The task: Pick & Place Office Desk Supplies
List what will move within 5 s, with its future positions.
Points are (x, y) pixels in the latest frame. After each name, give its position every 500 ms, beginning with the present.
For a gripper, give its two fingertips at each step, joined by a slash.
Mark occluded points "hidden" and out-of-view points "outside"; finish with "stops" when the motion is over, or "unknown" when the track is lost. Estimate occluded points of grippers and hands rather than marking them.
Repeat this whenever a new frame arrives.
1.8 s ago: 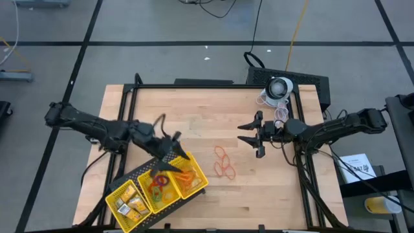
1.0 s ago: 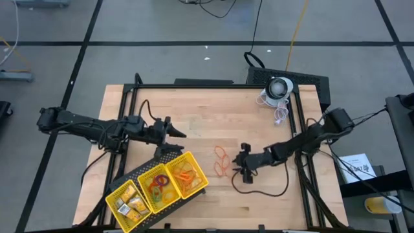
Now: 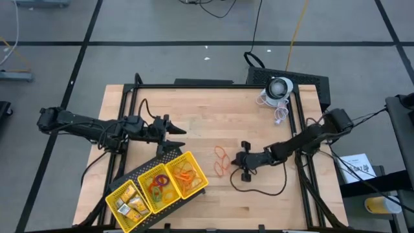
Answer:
orange rubber band: (230, 166) (224, 152) (221, 143) (222, 144) (222, 145) (222, 145) (222, 144) (222, 144) (219, 148) (197, 167) (189, 175)
robot's left gripper: (186, 133)/(185, 144) (191, 134)/(190, 145) (203, 135)/(201, 147) (220, 136)/(219, 153) (227, 133)/(227, 150) (227, 136)/(227, 148) (227, 140)/(227, 144) (227, 140)/(227, 141) (226, 151)/(226, 151) (200, 170)/(200, 170) (195, 172)/(194, 175)
robot's right gripper: (231, 163)/(231, 163) (222, 147)/(222, 147) (222, 138)/(222, 138) (221, 137)/(221, 137) (222, 140)/(222, 140) (222, 141)/(222, 141) (222, 141)/(222, 141) (222, 142)/(222, 142) (229, 143)/(229, 132) (236, 138)/(237, 127) (236, 137)/(237, 126)

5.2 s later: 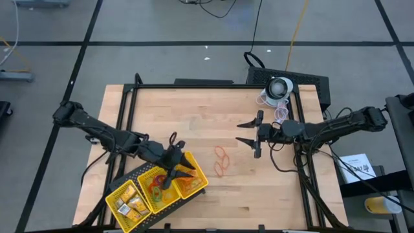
orange rubber band: (220, 153) (220, 153) (220, 153) (220, 153) (220, 151) (216, 145) (213, 141) stops
orange rubber band: (225, 162) (225, 162) (225, 162) (225, 162) (226, 160) (229, 157) (234, 157) stops
robot's left gripper: (195, 169)/(193, 177) (187, 157)/(181, 172) (182, 147)/(178, 159) (183, 140)/(181, 152) (183, 141)/(181, 152) (183, 139)/(182, 150) (196, 137)/(195, 148) (214, 133)/(216, 149) (219, 133)/(220, 148) (220, 139)/(220, 145) (220, 139)/(220, 145)
robot's right gripper: (236, 137)/(237, 126) (231, 140)/(232, 130) (218, 147)/(220, 138) (223, 152)/(225, 144) (225, 148)/(226, 148) (217, 140)/(217, 140) (213, 137)/(213, 137) (213, 137)/(213, 137) (214, 143)/(214, 143) stops

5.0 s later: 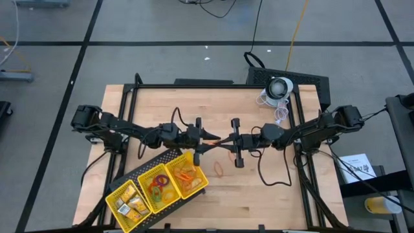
orange rubber band: (211, 143) (212, 142) (204, 150) (190, 167) (185, 176) stops
orange rubber band: (234, 157) (234, 157) (234, 157) (234, 157) (234, 157) (234, 157) (234, 157) (234, 157) (233, 157) (233, 155) (231, 146)
robot's left gripper: (220, 139)/(220, 145) (220, 142)/(220, 143) (215, 147)/(215, 148) (191, 173)/(191, 174) (191, 171)/(189, 176) (191, 168)/(185, 181) (188, 155)/(183, 168) (183, 142)/(180, 155) (183, 137)/(182, 149) stops
robot's right gripper: (214, 144)/(214, 144) (213, 144)/(213, 144) (227, 141)/(227, 129) (235, 143)/(235, 131) (235, 144)/(235, 132) (235, 144)/(235, 133) (232, 146)/(233, 136) (233, 159)/(234, 150) (236, 163)/(238, 155) (238, 155)/(238, 154) (233, 142)/(233, 142)

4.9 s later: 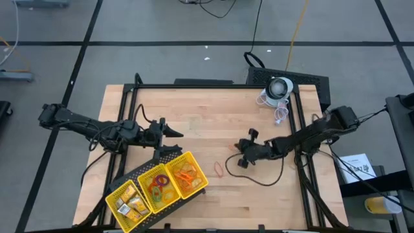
orange rubber band: (234, 147) (222, 142) (218, 138) (215, 137) (215, 138) (215, 145) (215, 148) (214, 148) (213, 148) (213, 146) (202, 150)
robot's left gripper: (183, 136)/(182, 149) (190, 133)/(191, 146) (205, 137)/(203, 150) (216, 133)/(217, 147) (216, 132)/(217, 146) (216, 133)/(217, 147) (219, 138)/(218, 153) (221, 140)/(220, 154) (221, 142)/(220, 152) (220, 146)/(220, 146) (213, 156)/(213, 156)
robot's right gripper: (235, 146)/(235, 146) (222, 137)/(222, 137) (220, 132)/(220, 132) (215, 133)/(215, 133) (215, 136)/(215, 136) (216, 143)/(216, 143) (215, 141)/(215, 141) (214, 143)/(214, 143) (214, 143)/(214, 143) (213, 144)/(213, 144) (224, 146)/(224, 134)

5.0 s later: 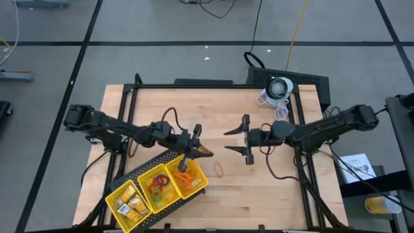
orange rubber band: (202, 150) (194, 161) (185, 173) (184, 177) stops
orange rubber band: (219, 169) (219, 169) (219, 169) (219, 169) (219, 169) (217, 165) (215, 161) (217, 152) (218, 144) (219, 145) (214, 144)
robot's left gripper: (213, 156)/(213, 156) (187, 180)/(187, 181) (193, 172)/(187, 182) (191, 159)/(182, 174) (194, 156)/(188, 171) (195, 153)/(189, 168) (194, 153)/(189, 168) (198, 142)/(196, 158) (214, 136)/(214, 152) (219, 136)/(218, 151) (219, 135)/(218, 150)
robot's right gripper: (224, 146)/(224, 134) (226, 147)/(226, 135) (225, 148)/(224, 137) (215, 162)/(215, 153) (220, 165)/(220, 157) (221, 163)/(221, 163) (216, 157)/(216, 157) (218, 142)/(218, 142) (219, 139)/(219, 139) (219, 139)/(219, 139) (215, 142)/(215, 142)

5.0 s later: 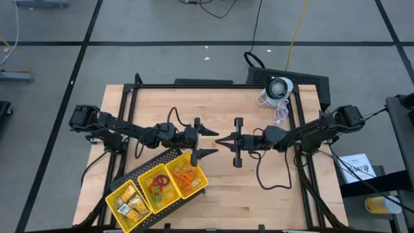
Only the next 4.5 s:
orange rubber band: (214, 144) (215, 142) (215, 142) (203, 148) (193, 170) (191, 175) stops
robot's left gripper: (219, 135)/(218, 150) (219, 136)/(218, 147) (219, 140)/(219, 141) (209, 150)/(209, 150) (192, 176)/(192, 176) (194, 174)/(190, 181) (185, 167)/(176, 178) (153, 142)/(144, 156) (163, 139)/(158, 152) (162, 133)/(159, 146)
robot's right gripper: (215, 142)/(215, 142) (216, 141)/(216, 141) (216, 141)/(216, 141) (223, 138)/(224, 130) (229, 138)/(230, 128) (229, 138)/(230, 129) (229, 139)/(230, 129) (248, 132)/(249, 122) (255, 134)/(256, 126) (258, 134)/(259, 126)

